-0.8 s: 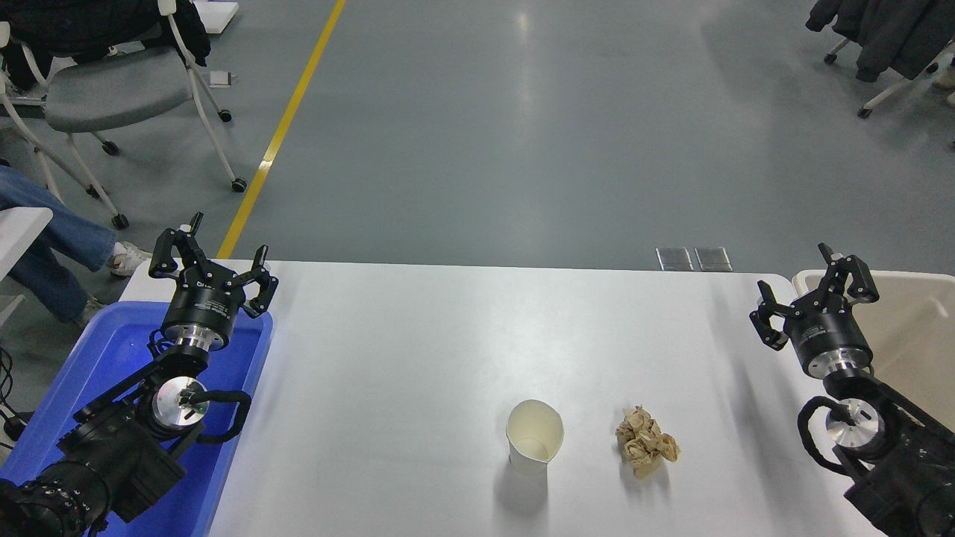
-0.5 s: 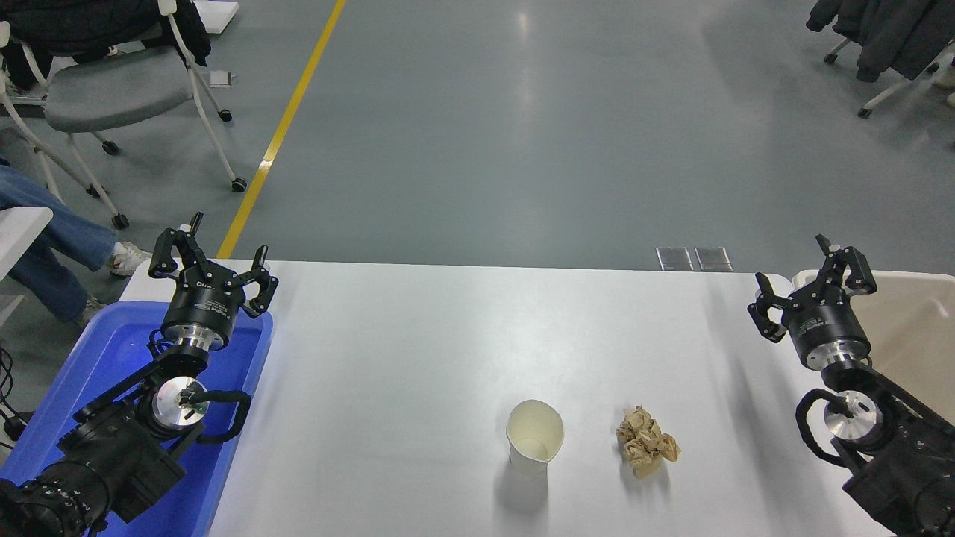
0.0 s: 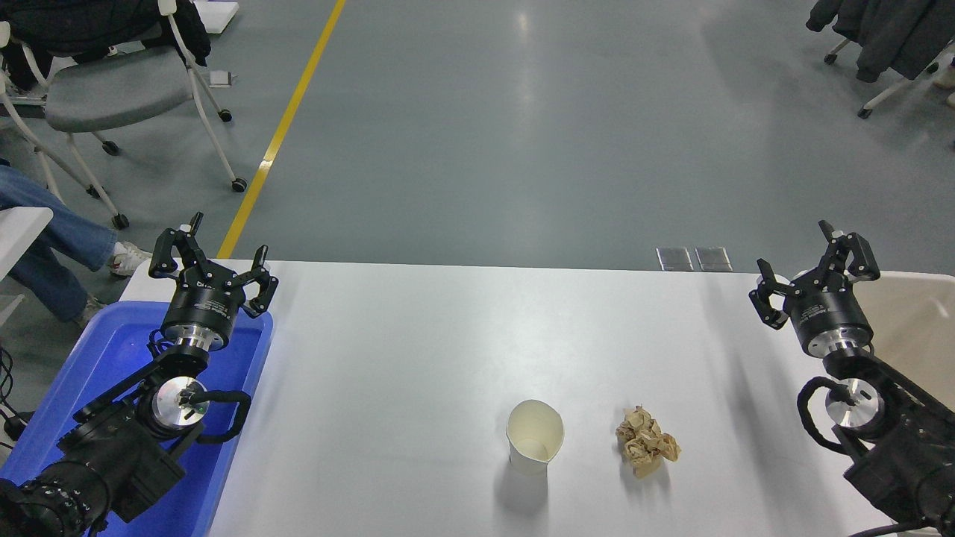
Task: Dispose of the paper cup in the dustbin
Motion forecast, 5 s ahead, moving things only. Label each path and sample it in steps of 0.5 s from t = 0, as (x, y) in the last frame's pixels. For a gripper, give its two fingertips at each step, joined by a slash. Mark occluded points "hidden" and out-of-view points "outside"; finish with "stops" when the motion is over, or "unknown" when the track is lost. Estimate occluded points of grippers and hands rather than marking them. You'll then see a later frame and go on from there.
white paper cup: (534, 434) (534, 434) (534, 434) (534, 434) (534, 434) (534, 434) (534, 434) (536, 435) (540, 430) (544, 404) (547, 349)
robot's right gripper: (825, 220)/(767, 255) (819, 213)/(764, 251) (767, 199)/(730, 250) (680, 233)/(689, 277) (623, 321)/(663, 324) (563, 393)/(602, 365) (528, 431)/(562, 391) (537, 424)/(540, 422) (543, 413)/(543, 413) (543, 403)/(543, 403) (547, 337)/(547, 337)

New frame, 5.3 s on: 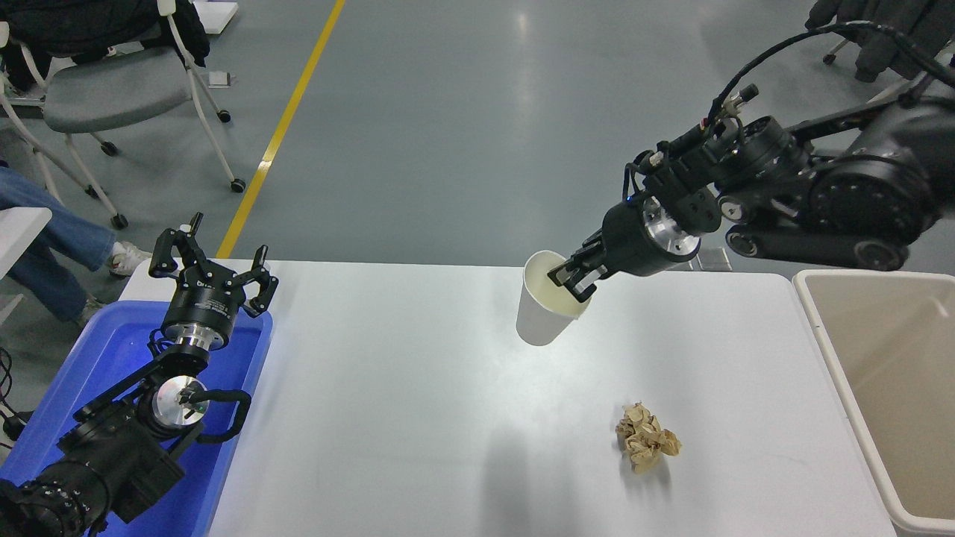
white paper cup: (551, 298) (579, 273) (647, 250) (808, 241) (917, 302) (949, 347) (953, 376) (952, 386) hidden hidden hidden
robot's right gripper: (548, 291)/(548, 291) (557, 264)/(557, 264) (649, 228)/(649, 228) (843, 225)/(843, 225) (948, 301)/(948, 301) outside outside outside outside outside outside/(954, 349)

